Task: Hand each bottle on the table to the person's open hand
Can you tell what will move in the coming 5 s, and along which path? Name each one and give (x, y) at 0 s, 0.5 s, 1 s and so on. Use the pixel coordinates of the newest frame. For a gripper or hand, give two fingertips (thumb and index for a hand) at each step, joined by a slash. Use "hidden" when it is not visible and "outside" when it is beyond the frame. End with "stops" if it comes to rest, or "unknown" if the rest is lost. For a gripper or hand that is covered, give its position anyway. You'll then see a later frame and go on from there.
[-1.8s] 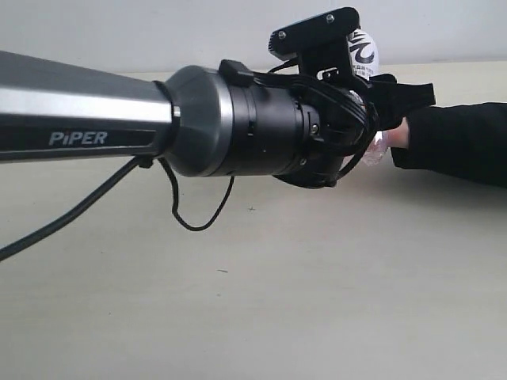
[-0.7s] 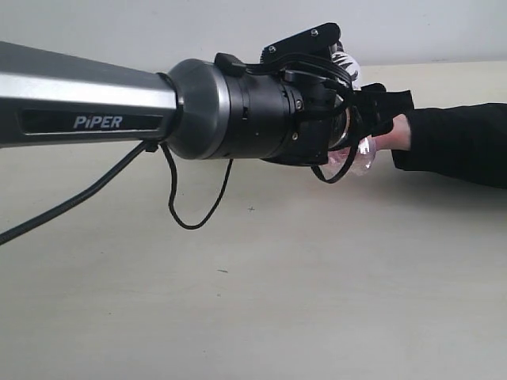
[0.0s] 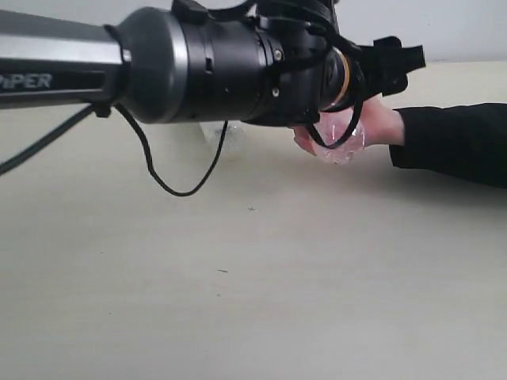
pink plastic bottle: (337, 104) (402, 19) hidden hidden hidden hidden hidden hidden hidden hidden hidden
person's hand: (342, 84)/(301, 101) (388, 0)/(349, 0) outside outside outside outside (467, 0)/(424, 0) (387, 9)/(341, 18) (323, 38)/(278, 50) (315, 54)/(271, 66) (311, 65)/(266, 80)
robot's left gripper: (337, 90)/(411, 73) outside (193, 46)/(194, 46) outside (88, 110)/(89, 110) (157, 137)/(158, 137) (81, 160)/(81, 161) (25, 119)/(25, 119) (115, 37)/(143, 33) (180, 38)/(238, 24) (213, 72)/(264, 54)

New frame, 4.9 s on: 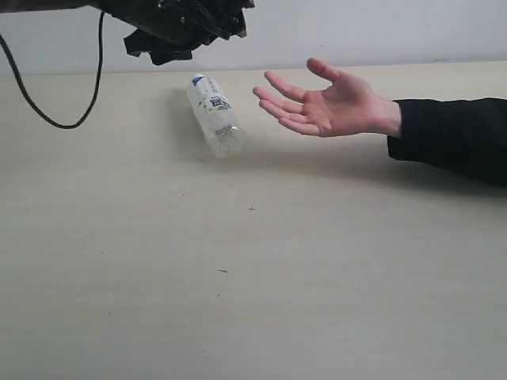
clear bottle with white label: (215, 116) (215, 116) (215, 116) (210, 117) (203, 74) (249, 85) (306, 129) (327, 142) (322, 137) (317, 136) (324, 124)
person's hand: (311, 63)/(267, 74) (312, 76)/(261, 101) (313, 78)/(263, 101) (315, 79)/(265, 103) (315, 82)/(264, 105) (315, 83)/(264, 106) (318, 85)/(267, 110) (324, 90)/(275, 116) (324, 89)/(277, 116) (323, 91)/(280, 116) (333, 83)/(293, 104)
robot's left gripper: (210, 59)/(262, 40) (209, 101)/(256, 86) (203, 117)/(247, 101) (205, 125)/(248, 109) (199, 77)/(239, 67) (261, 78)/(312, 64) (300, 136)/(353, 121) (322, 150)/(372, 133) (314, 143)/(362, 125) (309, 143)/(362, 126) (305, 131)/(368, 117)

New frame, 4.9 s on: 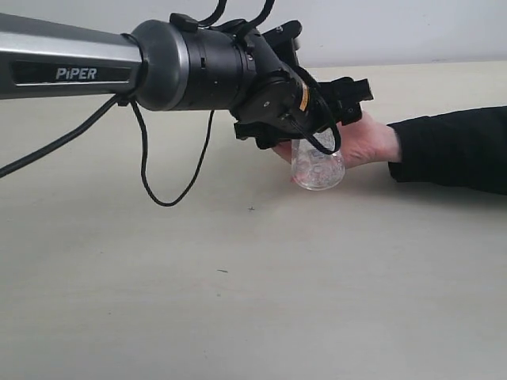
clear bottle with white label: (314, 137) (362, 72) (399, 21) hidden hidden hidden hidden hidden hidden hidden hidden
person's hand: (323, 93)/(284, 117) (373, 42)/(332, 54) (412, 0)/(370, 3) outside outside outside outside outside outside outside outside
robot's left gripper: (305, 140)/(366, 124) (310, 80)/(337, 76) (302, 93)/(303, 93) (144, 165)/(144, 165) outside outside outside stops

